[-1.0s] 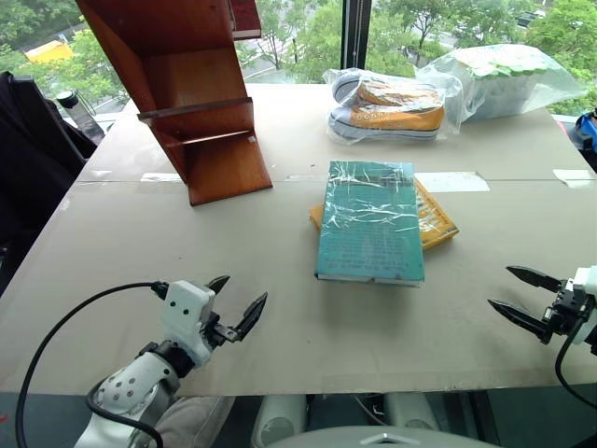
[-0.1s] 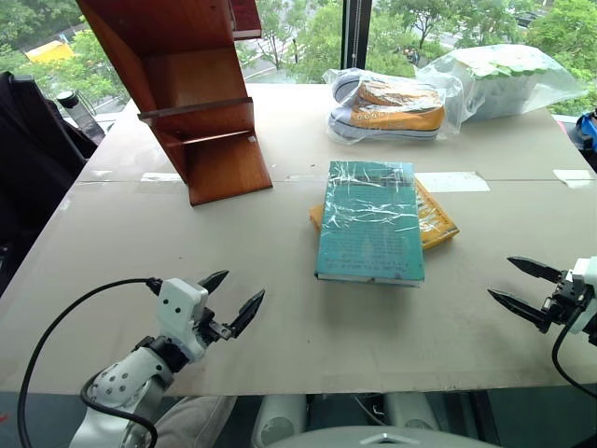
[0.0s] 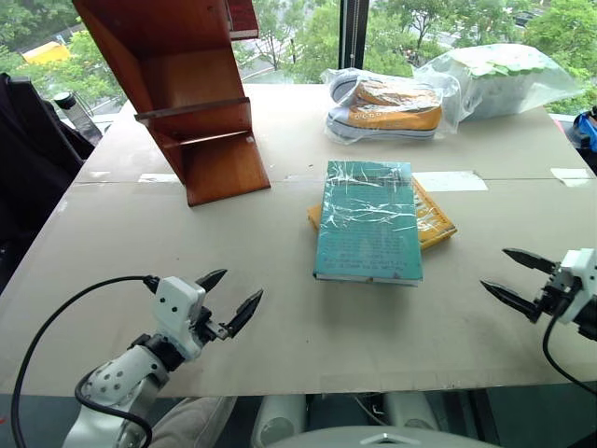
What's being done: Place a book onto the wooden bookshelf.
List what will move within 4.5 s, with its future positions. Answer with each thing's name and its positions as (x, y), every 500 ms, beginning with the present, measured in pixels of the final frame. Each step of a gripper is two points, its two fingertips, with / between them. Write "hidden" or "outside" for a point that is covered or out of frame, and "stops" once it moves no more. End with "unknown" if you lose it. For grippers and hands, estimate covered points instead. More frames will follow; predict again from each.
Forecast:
teal hardcover book: (370, 220) (370, 220) (368, 221) (358, 223) (363, 223) (363, 223) (360, 208) (351, 169) (290, 130) (229, 91)
left gripper: (228, 270)/(263, 289) (232, 241)/(262, 275) (221, 233)/(250, 274) (234, 238)/(259, 281) (251, 245)/(273, 262) (312, 263)/(319, 261) (314, 258)/(322, 256) (307, 233)/(314, 228) (244, 171)/(246, 162) (181, 109)/(178, 95)
right gripper: (502, 249)/(479, 280) (459, 196)/(431, 212) (414, 201)/(412, 206) (406, 219)/(404, 225) (459, 226)/(447, 243) (461, 250)/(451, 286) (462, 241)/(451, 277) (464, 216)/(451, 250) (462, 166)/(451, 199) (459, 115)/(451, 148)

